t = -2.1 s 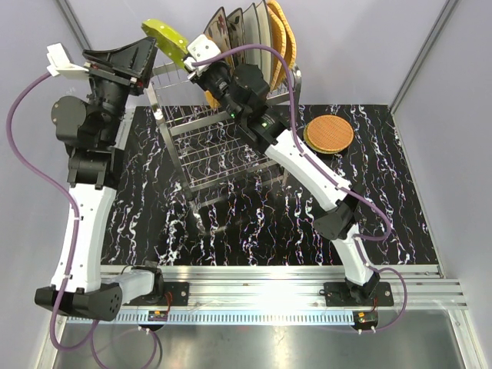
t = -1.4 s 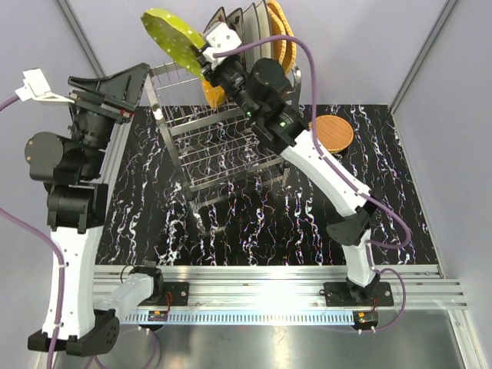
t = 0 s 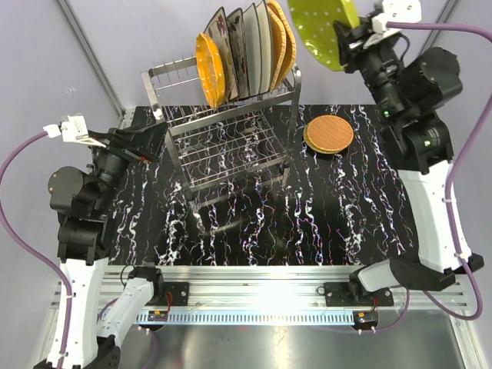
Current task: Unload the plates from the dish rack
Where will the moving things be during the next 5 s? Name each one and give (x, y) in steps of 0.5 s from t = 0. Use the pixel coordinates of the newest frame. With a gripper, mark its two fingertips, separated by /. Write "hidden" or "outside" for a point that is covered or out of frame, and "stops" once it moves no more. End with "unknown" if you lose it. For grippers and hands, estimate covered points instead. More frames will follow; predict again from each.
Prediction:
green polka-dot plate: (324, 25) (376, 49) (389, 86) (367, 126) (341, 152) (328, 163) (322, 170) (323, 175) (318, 176) stops
robot's left gripper: (145, 124)/(166, 121) (145, 124)/(167, 122) (144, 128)/(166, 126) (147, 132)/(169, 130) (148, 133)/(170, 131) (149, 133)/(170, 131) (152, 135)/(172, 131) (154, 137)/(174, 134) (153, 141)/(174, 137) (152, 142)/(175, 138) (153, 129)/(174, 124)
robot's right gripper: (338, 20)/(348, 15) (387, 45)/(397, 42) (402, 83)/(409, 84) (376, 127)/(381, 129) (349, 152)/(352, 154) (337, 163)/(340, 165) (328, 167)/(335, 173) (327, 177)/(339, 184) (322, 182)/(339, 185) (329, 181)/(349, 179) (337, 165)/(358, 160)

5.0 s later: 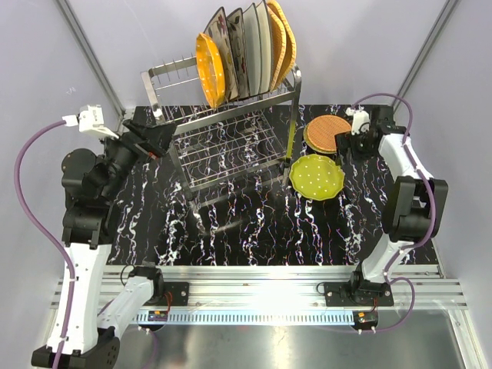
orange polka-dot plate: (211, 70) (211, 70) (211, 70) (211, 70) (211, 70) (210, 69) (208, 68) (205, 66) (203, 63) (201, 57) (198, 52)
robot's left gripper: (153, 129)/(174, 124) (159, 111)/(180, 106) (179, 94)/(201, 89) (198, 68)/(220, 63) (209, 67)/(225, 63) (219, 64)/(220, 64) (212, 61)/(212, 61) (207, 54)/(207, 54) (203, 44)/(203, 44) (201, 36)/(201, 36) (198, 31)/(198, 31)
robot's right gripper: (337, 164)/(358, 158) (338, 150)/(360, 142) (332, 135)/(353, 126) (325, 135)/(343, 127) (326, 134)/(344, 125) (326, 134)/(344, 125) (326, 133)/(345, 125) (325, 132)/(344, 124) (325, 131)/(344, 123) (325, 131)/(343, 123) (321, 130)/(338, 121)

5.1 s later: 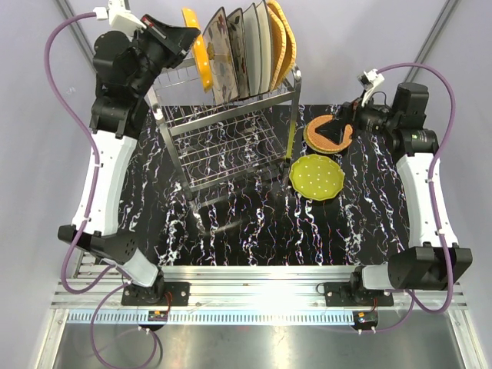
orange polka-dot plate: (198, 50) (189, 57) (185, 71) (192, 82) (192, 84) (189, 87) (184, 82) (201, 92) (221, 105) (250, 121) (264, 142)
robot's left gripper: (194, 28)/(194, 28) (177, 26)/(177, 26) (178, 50)/(178, 50) (187, 63)/(187, 63) (186, 66)/(186, 66) (182, 71)/(182, 71) (173, 69)/(173, 69) (179, 61)/(179, 61) (204, 77)/(203, 72) (205, 91)/(206, 78) (183, 104)/(194, 99)
robot's right gripper: (316, 129)/(332, 117) (286, 125)/(298, 100) (238, 147)/(249, 113) (201, 144)/(218, 111) (181, 127)/(207, 99) (183, 118)/(200, 102) (196, 100)/(204, 95) (206, 95)/(213, 88) (251, 100)/(258, 97) (267, 122)/(272, 121) (277, 144)/(282, 142)

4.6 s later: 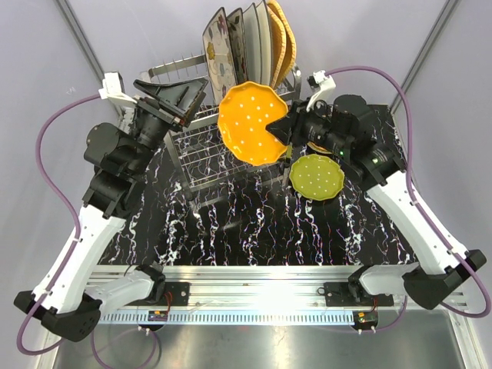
orange polka-dot plate: (254, 124) (266, 145) (297, 159) (318, 161) (317, 162) (317, 162) (317, 161) (317, 168) (317, 171) stops
robot's left gripper: (204, 92)/(205, 79) (180, 108)/(193, 105) (160, 126)/(181, 126) (162, 141)/(184, 141) (166, 150)/(187, 149) (171, 149)/(193, 147) (174, 146)/(196, 145) stops
robot's right gripper: (268, 125)/(273, 123) (280, 147)/(285, 145) (309, 161)/(315, 160) (330, 162)/(333, 165) (329, 163)/(332, 165) (328, 163)/(331, 165) (327, 161)/(330, 163) (328, 166)/(331, 168) (328, 172)/(331, 174) (325, 171)/(333, 176) (328, 172)/(340, 177)

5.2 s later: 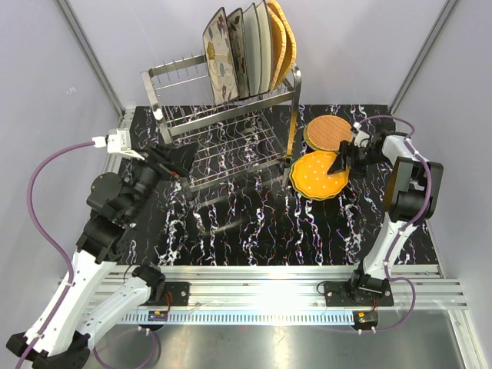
robot's left gripper: (175, 144)/(197, 142) (174, 144)/(196, 142) (174, 144)/(196, 142) (174, 144)/(196, 142) (175, 138)/(198, 136) (183, 107)/(210, 103) (191, 76)/(220, 69) (211, 59)/(231, 52) (221, 60)/(235, 57) (229, 66)/(232, 66) (227, 65)/(227, 65)
robot's right gripper: (328, 174)/(341, 178) (326, 175)/(340, 177) (326, 177)/(341, 177) (326, 178)/(342, 176) (332, 174)/(349, 170) (332, 158)/(350, 150) (323, 149)/(339, 138) stops

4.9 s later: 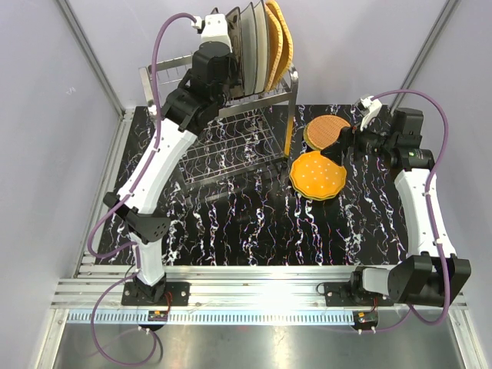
square floral plate: (218, 56) (214, 55) (213, 54) (213, 53) (213, 52) (218, 46) (221, 41) (220, 39) (213, 38) (207, 36) (202, 41)
robot's left gripper: (227, 65)/(227, 65) (225, 63)/(225, 63) (224, 61)/(225, 61) (224, 58)/(225, 58) (224, 57)/(224, 56) (224, 43)/(224, 43) (223, 26)/(224, 26) (220, 26)/(221, 26) (211, 27)/(212, 27) (211, 31)/(211, 31) (204, 53)/(205, 54)

